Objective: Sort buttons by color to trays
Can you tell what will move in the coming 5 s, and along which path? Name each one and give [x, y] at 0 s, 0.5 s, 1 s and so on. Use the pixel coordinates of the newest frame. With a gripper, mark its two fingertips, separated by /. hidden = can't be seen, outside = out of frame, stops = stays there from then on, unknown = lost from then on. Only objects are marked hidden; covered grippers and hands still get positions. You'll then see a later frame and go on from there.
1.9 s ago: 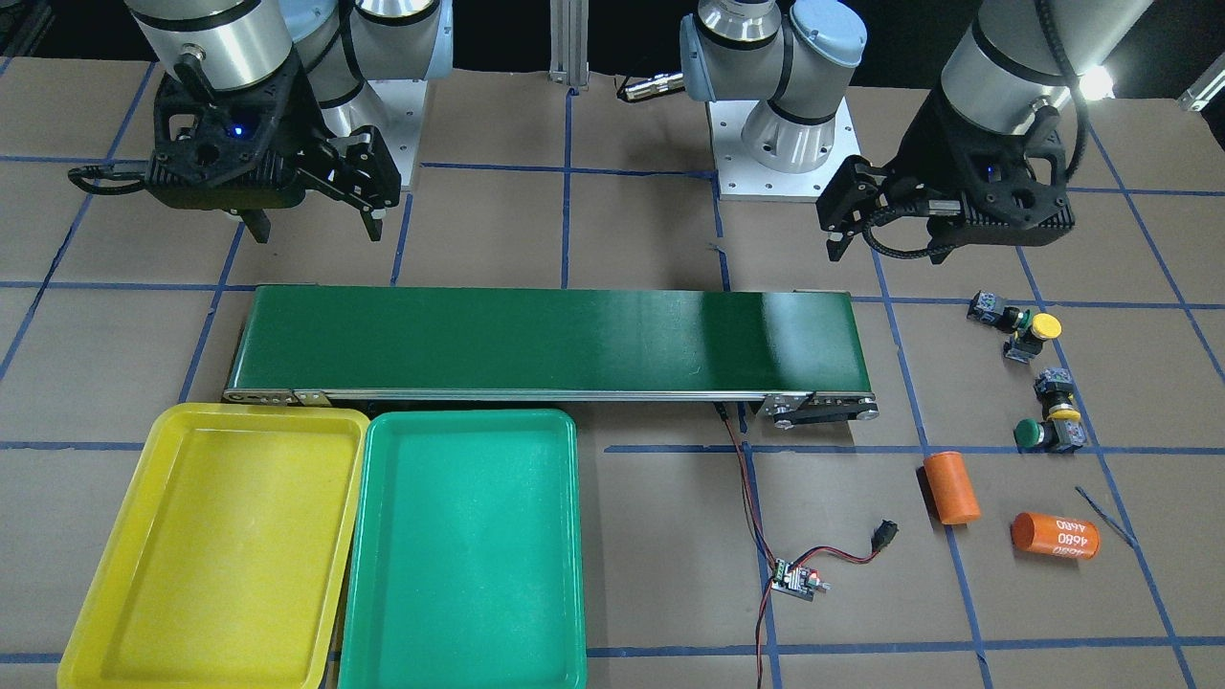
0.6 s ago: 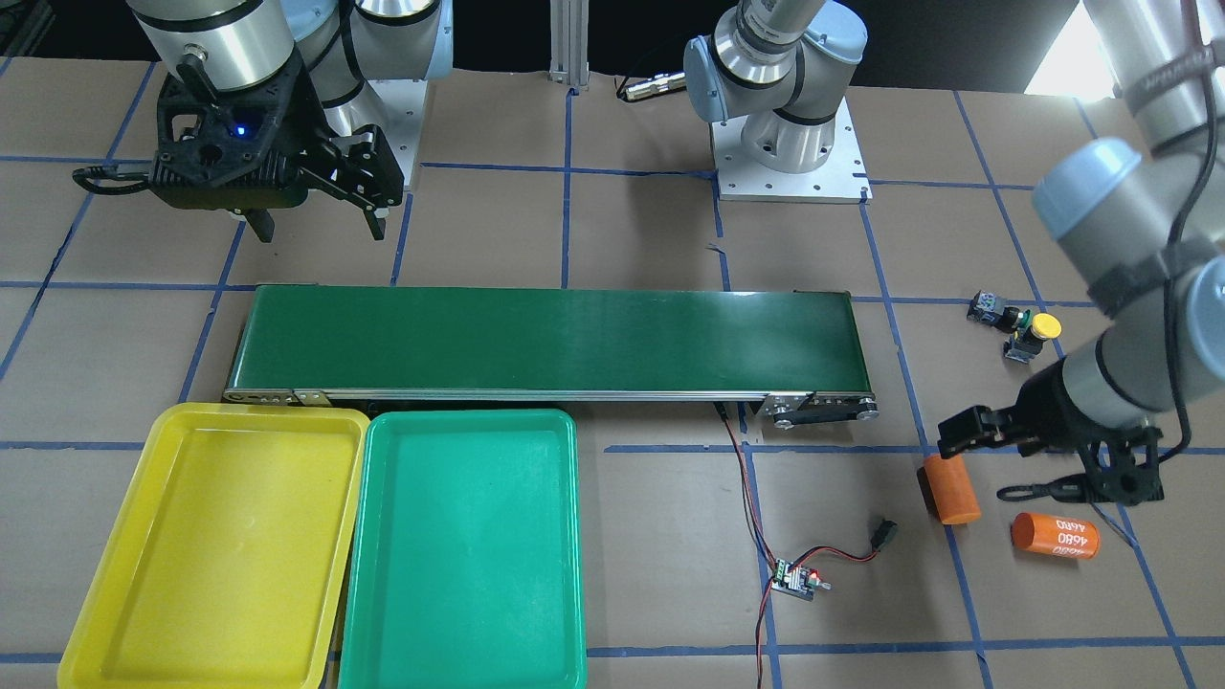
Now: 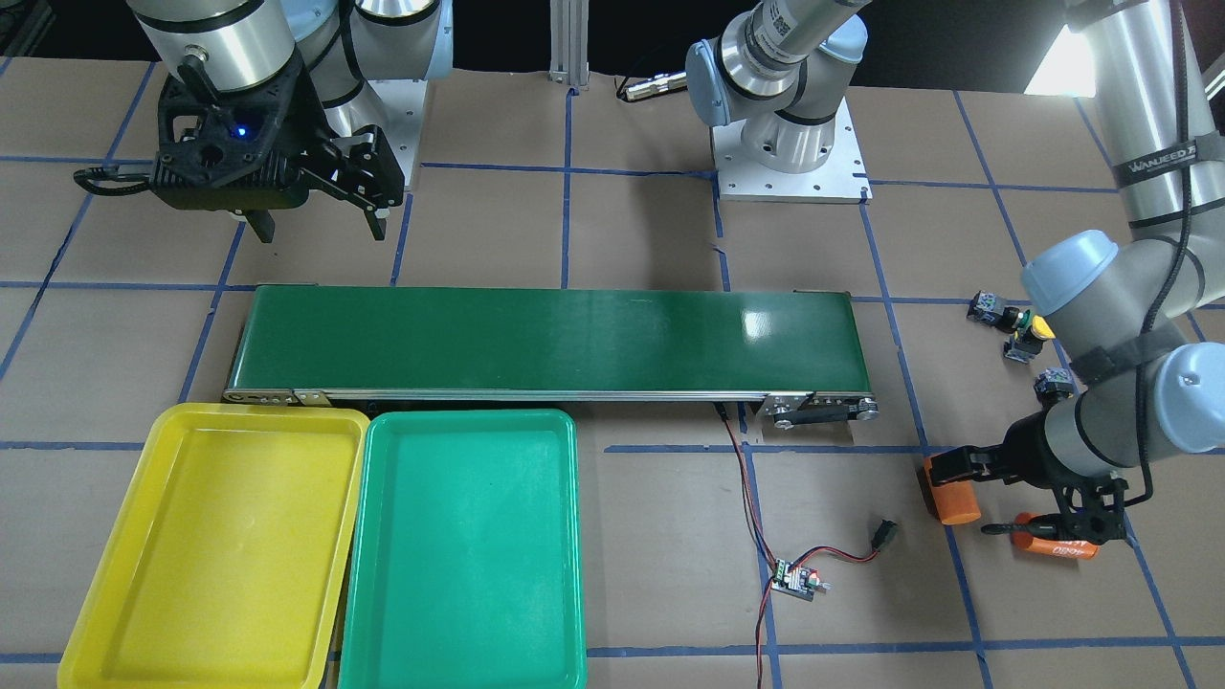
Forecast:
plain orange cylinder: [951, 488] [951, 488] [967, 487] [914, 433] [842, 364] [801, 334] [786, 335] [771, 337] [757, 337] [743, 337] [730, 338]
robot's left gripper: [998, 476]/[933, 478] [977, 487]/[915, 487] [976, 487]/[942, 486] [949, 428]/[913, 419] [858, 358]/[828, 335] [807, 340]/[788, 312] [802, 355]/[773, 314] [878, 359]/[826, 312] [1036, 364]/[966, 333] [1079, 354]/[1015, 337] [1065, 355]/[1006, 346]

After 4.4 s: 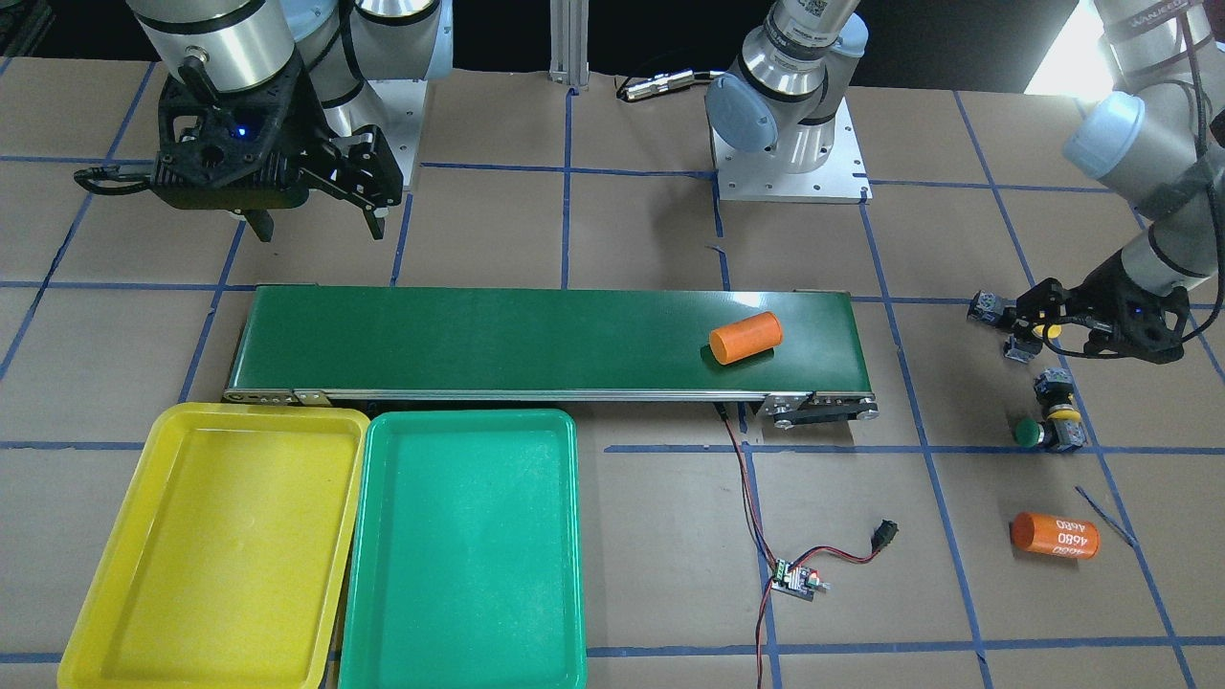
plain orange cylinder: [745, 337] [732, 338] [719, 338] [705, 338] [690, 337] [678, 337] [667, 337] [655, 337] [642, 337] [626, 337] [607, 337]
yellow push button: [1032, 335] [1032, 335] [1032, 335] [1033, 332] [1035, 326] [981, 334] [917, 343] [860, 340] [804, 336] [764, 332] [749, 331]
robot's left gripper: [1078, 354]/[1014, 335] [1065, 354]/[1006, 345] [1058, 349]/[1004, 343] [1050, 342]/[1007, 337] [1042, 335]/[1020, 333] [1026, 342]/[1003, 338] [904, 345]/[880, 343] [802, 324]/[778, 325] [778, 330]/[754, 331] [811, 320]/[748, 324] [910, 309]/[842, 317]
robot's right gripper: [376, 232]/[274, 234] [375, 230]/[274, 232] [376, 230]/[274, 232] [374, 233]/[272, 234] [369, 224]/[269, 223] [372, 180]/[273, 178] [365, 192]/[265, 189] [356, 233]/[253, 230] [295, 255]/[190, 251] [292, 269]/[189, 266] [305, 259]/[207, 256]

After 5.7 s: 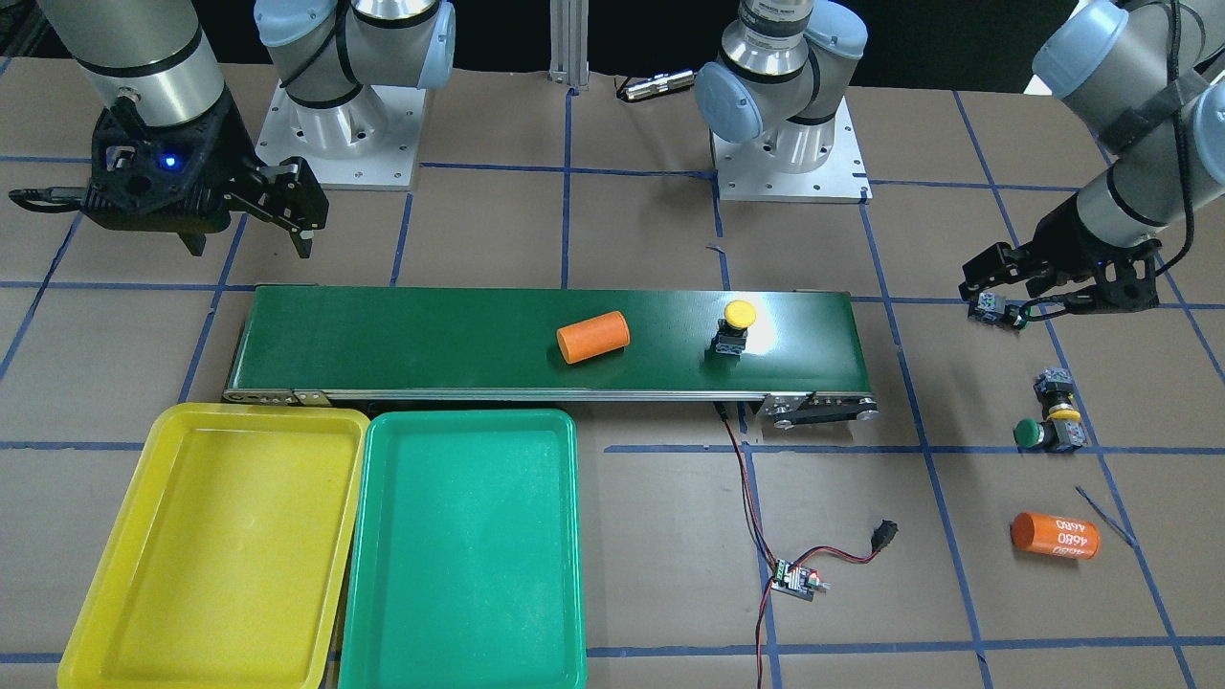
plain orange cylinder: [591, 337] [578, 337] [564, 337] [552, 337] [540, 337] [525, 337] [512, 337] [499, 337] [488, 337] [477, 337] [464, 337]
yellow push button: [735, 327] [720, 327] [706, 327] [693, 327] [682, 327] [668, 327] [655, 326] [642, 326] [632, 325] [621, 325] [608, 325]
green push button: [999, 310] [999, 310] [999, 310] [999, 310] [1002, 309] [994, 313] [948, 333] [902, 352] [833, 353] [781, 350] [766, 350]
robot's left gripper: [1034, 292]/[974, 290] [1035, 303]/[976, 285] [1036, 318]/[981, 293] [1028, 323]/[974, 297] [1021, 325]/[970, 300] [1025, 320]/[978, 302] [1012, 332]/[959, 320] [940, 362]/[883, 356] [839, 358]/[783, 358] [800, 345]/[743, 345] [837, 343]/[770, 345]
robot's right gripper: [302, 251]/[205, 248] [312, 245]/[214, 245] [312, 241]/[215, 241] [317, 229]/[219, 230] [361, 210]/[273, 215] [421, 197]/[340, 208] [424, 175]/[352, 210] [416, 178]/[357, 227] [420, 216]/[371, 268] [416, 240]/[386, 297] [403, 265]/[378, 321]

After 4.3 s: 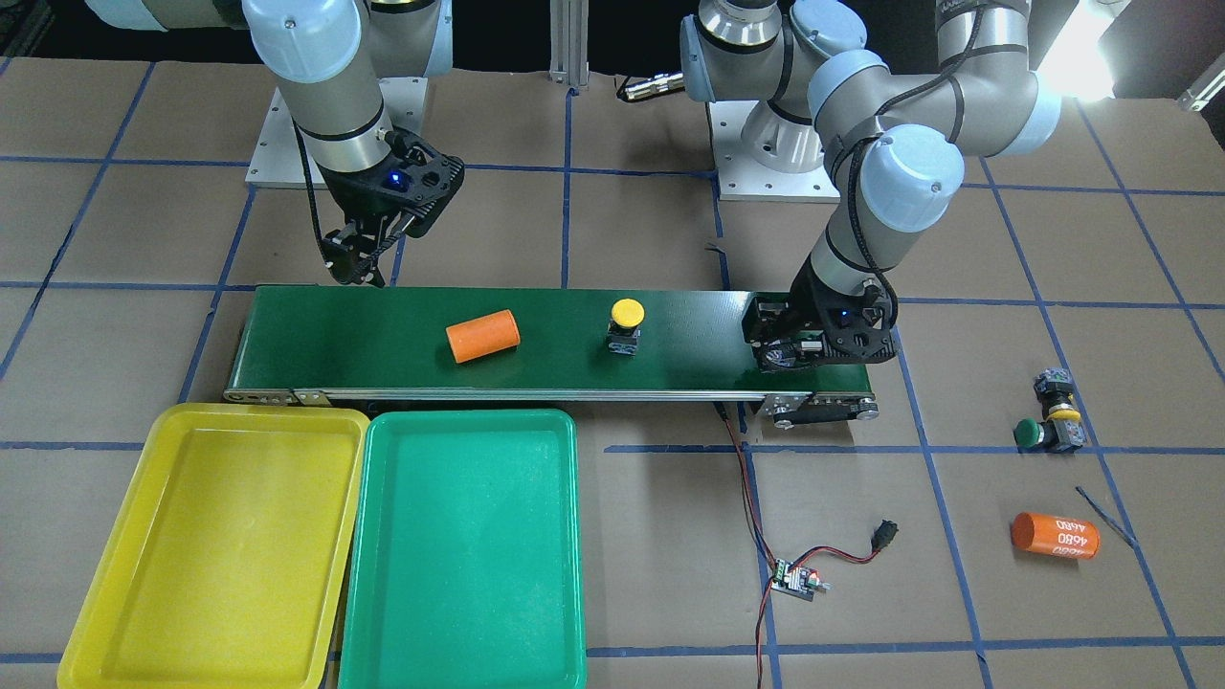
plain orange cylinder: [482, 337] [469, 337] [456, 337] [443, 337] [431, 336] [419, 335] [405, 335] [394, 335] [382, 335] [367, 335] [353, 335]
yellow push button: [626, 325] [613, 325] [600, 325] [587, 325] [575, 325] [563, 325] [549, 325] [536, 325] [523, 325] [510, 324] [496, 324]
green push button: [787, 350] [772, 350] [756, 350] [742, 350] [730, 350] [718, 350] [704, 350] [692, 350] [680, 350] [667, 350] [654, 350]
yellow push button: [1057, 396] [1057, 396] [1057, 396] [1057, 396] [1057, 396] [1057, 396] [1057, 396] [1022, 387] [975, 376] [898, 365] [822, 353]
robot's left gripper: [806, 348]/[750, 349] [814, 345]/[748, 345] [907, 346]/[838, 349] [1032, 356]/[965, 354] [1094, 374]/[1032, 368] [1086, 393]/[1029, 386] [1068, 398]/[1037, 394] [1055, 385]/[1028, 380] [957, 367]/[929, 365] [847, 345]/[818, 347] [796, 336]/[767, 339]
robot's right gripper: [418, 230]/[382, 286] [411, 257]/[385, 314] [395, 270]/[370, 326] [397, 268]/[373, 324] [396, 270]/[374, 325] [380, 276]/[361, 332] stops

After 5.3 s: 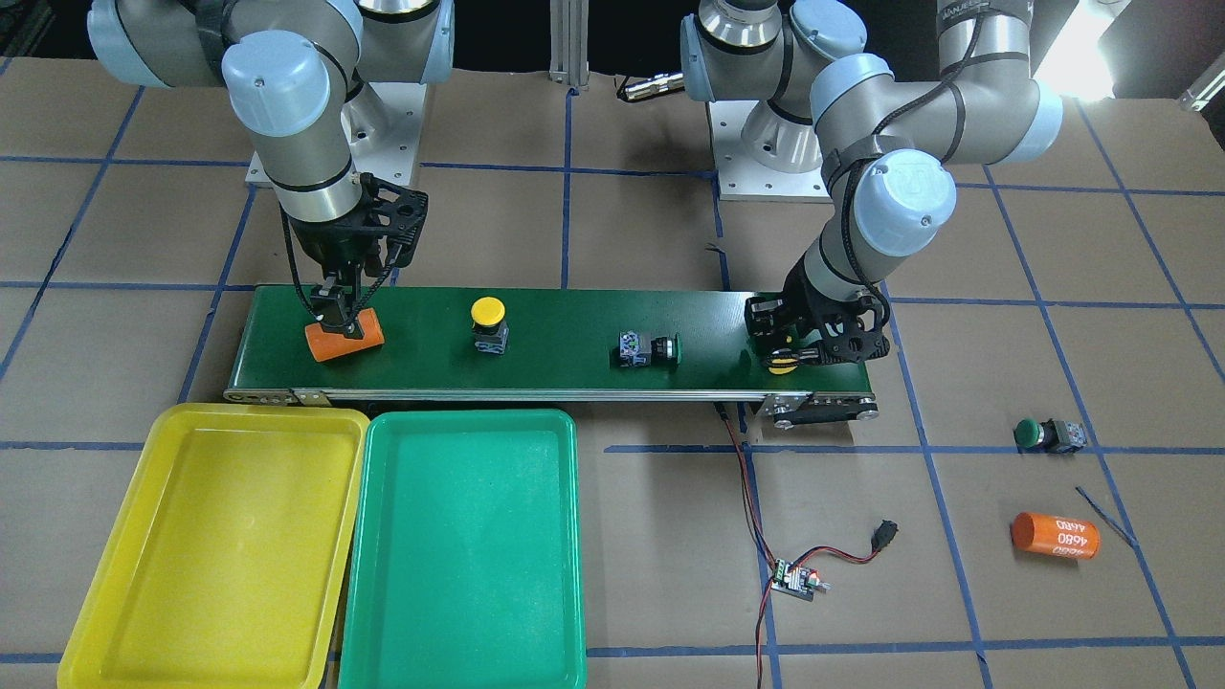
plain orange cylinder: [344, 335] [329, 335] [314, 335] [299, 335] [288, 335] [275, 334] [259, 334] [236, 339] [195, 357] [166, 378] [150, 394]
yellow push button: [488, 323] [474, 323] [461, 323] [447, 323] [434, 323] [421, 323] [406, 323] [392, 323] [379, 320] [374, 321] [359, 343]
green push button: [647, 350] [634, 350] [621, 350] [608, 350] [596, 350] [583, 350] [569, 349] [555, 348] [542, 348] [531, 348] [522, 348]
yellow push button: [779, 346] [765, 345] [750, 344] [736, 343] [725, 343] [712, 343] [698, 343] [685, 343] [671, 343] [661, 342] [652, 341]
green push button: [1049, 434] [1049, 434] [1049, 434] [1049, 434] [1049, 434] [1049, 434] [1049, 434] [1049, 434] [1050, 434] [1052, 428] [1040, 410]
robot's left gripper: [795, 332]/[759, 337] [838, 340]/[771, 347] [964, 368]/[895, 372] [1063, 394]/[996, 388] [1079, 418]/[1015, 404] [1074, 432]/[1011, 416] [1091, 437]/[1026, 421] [1095, 445]/[1031, 429] [1087, 444]/[1024, 428] [1079, 441]/[1026, 428] [1059, 402]/[1007, 392]
robot's right gripper: [377, 277]/[357, 334] [377, 278]/[357, 334] [377, 277]/[357, 334] [377, 278]/[357, 334] [377, 278]/[357, 334] [377, 278]/[357, 334] [378, 277]/[357, 334] [378, 277]/[358, 334] [377, 283]/[360, 332] [374, 299]/[366, 324] [351, 323]/[340, 349]

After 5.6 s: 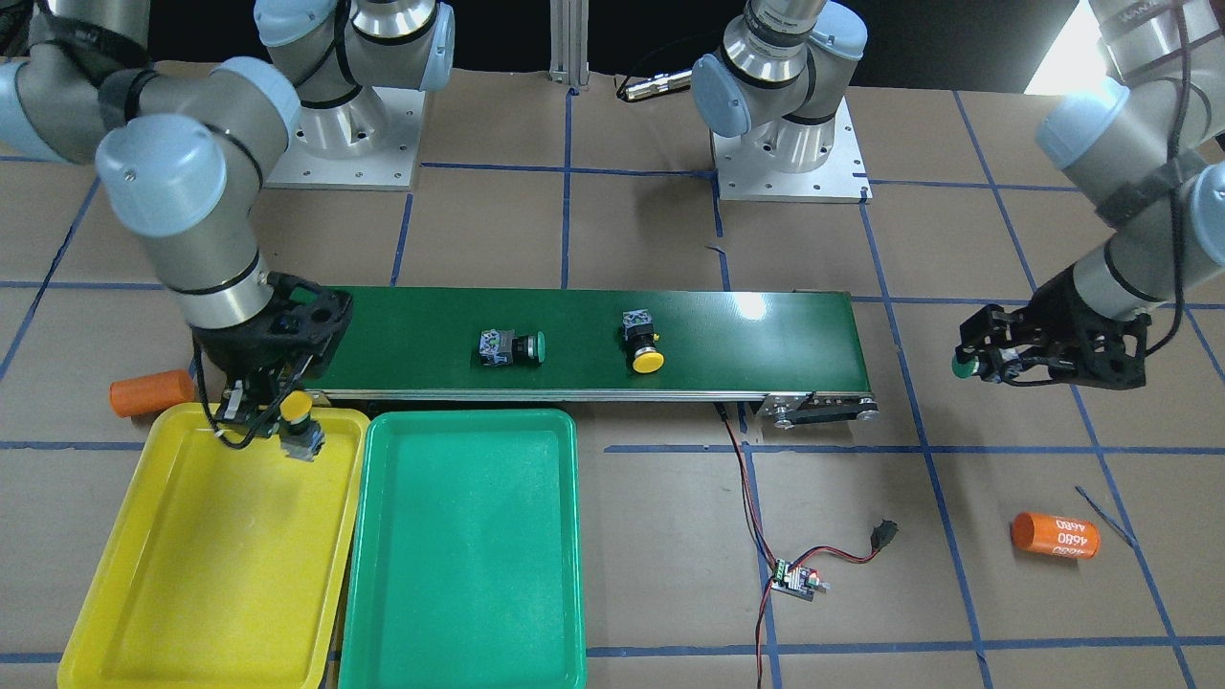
yellow push button: [299, 425] [257, 447] [218, 467] stops
green push button: [511, 348] [499, 348] [487, 348] [472, 347] [458, 346] [446, 346] [434, 346] [428, 407] [422, 475] [424, 527] [433, 545]
yellow push button: [641, 341] [630, 341] [619, 341] [604, 341] [590, 341] [577, 341] [564, 341] [553, 341] [541, 341] [529, 340] [521, 339]
green push button: [988, 364] [877, 341] [772, 320] [753, 328] [736, 333] [724, 333] [712, 333] [700, 333] [689, 333] [677, 333] [670, 333]
robot's left gripper: [938, 340]/[883, 337] [818, 311]/[766, 316] [799, 322]/[736, 326] [890, 357]/[817, 357] [1052, 444]/[977, 442] [1127, 505]/[1055, 498] [1135, 520]/[1065, 510] [1125, 521]/[1055, 511] [1107, 528]/[1041, 519] [1094, 528]/[1030, 522] [1085, 527]/[1023, 523]
robot's right gripper: [257, 463]/[241, 495] [272, 420]/[240, 493] [318, 339]/[299, 409] [371, 329]/[358, 389] [383, 328]/[372, 385] [406, 322]/[399, 378] [429, 318]/[425, 372] [415, 348]/[412, 373] [412, 436]/[409, 466] [419, 506]/[417, 541] [409, 452]/[404, 527]

